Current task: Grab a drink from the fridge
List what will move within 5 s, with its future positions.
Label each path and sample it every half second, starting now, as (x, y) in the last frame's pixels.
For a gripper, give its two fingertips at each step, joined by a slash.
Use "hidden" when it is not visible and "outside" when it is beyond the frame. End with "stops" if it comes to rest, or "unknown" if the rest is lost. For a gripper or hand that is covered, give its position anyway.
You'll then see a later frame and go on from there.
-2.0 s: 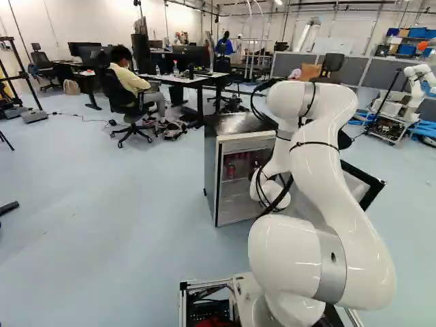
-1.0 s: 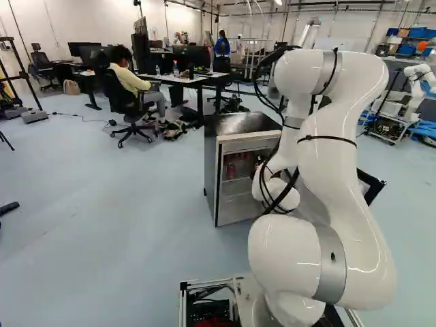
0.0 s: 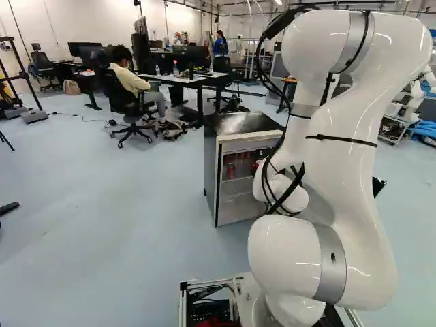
red soda can: (258, 168) (259, 164) (259, 162) (259, 160) (260, 156) (259, 152) (258, 148) hidden hidden hidden hidden
robot's right gripper: (253, 165)/(263, 165) (254, 159)/(264, 159) (255, 157)/(265, 157) (255, 155)/(265, 155) (254, 151)/(265, 150) (254, 146)/(264, 145) (254, 141)/(264, 140) (254, 137)/(264, 135) (253, 132)/(263, 130) (253, 126)/(263, 125) (252, 121)/(262, 120)

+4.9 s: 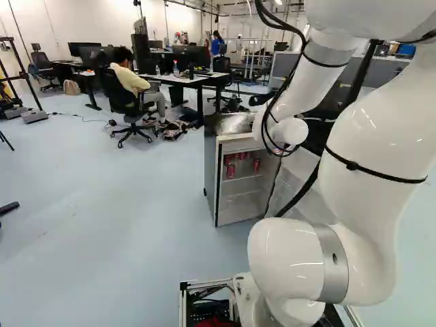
robot's right gripper: (252, 121)/(262, 120) (250, 120)/(260, 118) (248, 118)/(257, 116) (244, 116)/(253, 114) (241, 114)/(250, 112) (241, 114)/(250, 112) (241, 113)/(250, 113) (241, 113)/(250, 113) (241, 114)/(250, 114) stops

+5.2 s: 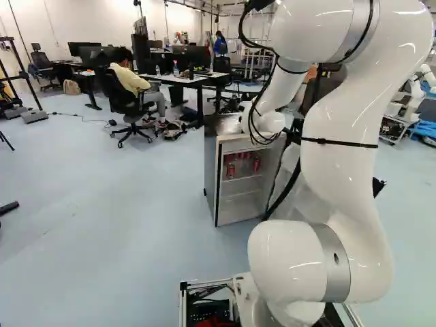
robot's right gripper: (241, 117)/(250, 117) (236, 117)/(255, 117) (236, 119)/(259, 119) (239, 122)/(263, 123) (248, 125)/(273, 126) (258, 126)/(284, 128) (268, 126)/(294, 129) (277, 126)/(304, 130) (287, 127)/(314, 131) (297, 128)/(324, 133) (306, 130)/(334, 136)

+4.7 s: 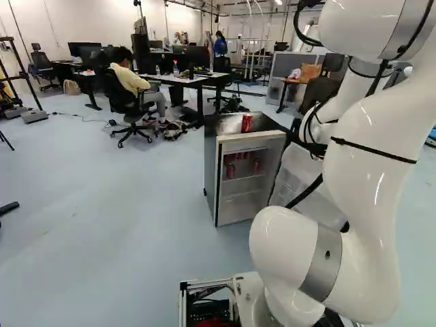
black mini fridge door: (315, 196) (315, 196) (315, 196) (315, 196) (315, 196) (315, 196) (313, 197) (308, 200) (300, 202) (290, 203) (277, 204)
robot's right gripper: (300, 129)/(328, 135) (309, 131)/(337, 137) (317, 134)/(346, 141) (320, 138)/(349, 145) (319, 142)/(348, 149) (318, 147)/(346, 154) (315, 147)/(343, 154) (311, 147)/(340, 154) (308, 148)/(336, 155) (304, 149)/(333, 157) (301, 152)/(330, 159)

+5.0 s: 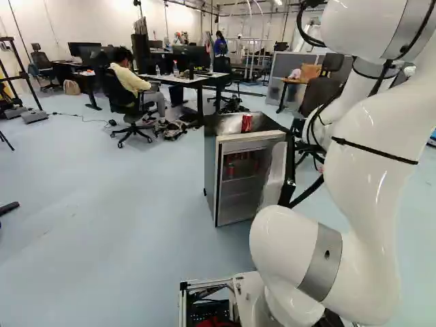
black mini fridge door: (277, 204) (269, 203) (263, 202) (261, 201) (260, 201) (259, 200) (257, 199) (255, 197) (254, 196) stops
robot's right gripper: (301, 152)/(330, 159) (296, 154)/(326, 161) (291, 156)/(321, 163) (287, 161)/(317, 168) (282, 168)/(312, 174) (278, 169)/(308, 175) (271, 170)/(301, 174) (264, 171)/(293, 173) (258, 170)/(287, 171) (255, 168)/(282, 168) (252, 165)/(279, 165)

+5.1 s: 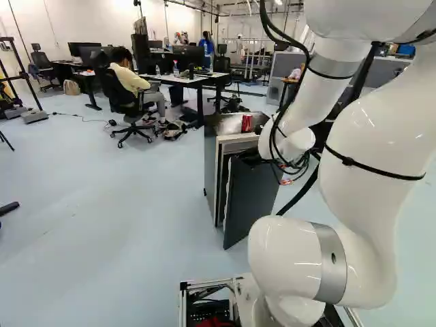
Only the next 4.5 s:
black mini fridge door: (252, 193) (252, 191) (251, 189) (250, 187) (250, 185) stops
robot's right gripper: (252, 165)/(278, 164) (250, 163)/(276, 162) (248, 160)/(273, 159) (246, 158)/(271, 157) (244, 156)/(268, 154) (242, 155)/(266, 153) (241, 154)/(265, 152) (240, 150)/(264, 148) (242, 154)/(266, 153) (244, 156)/(269, 154)

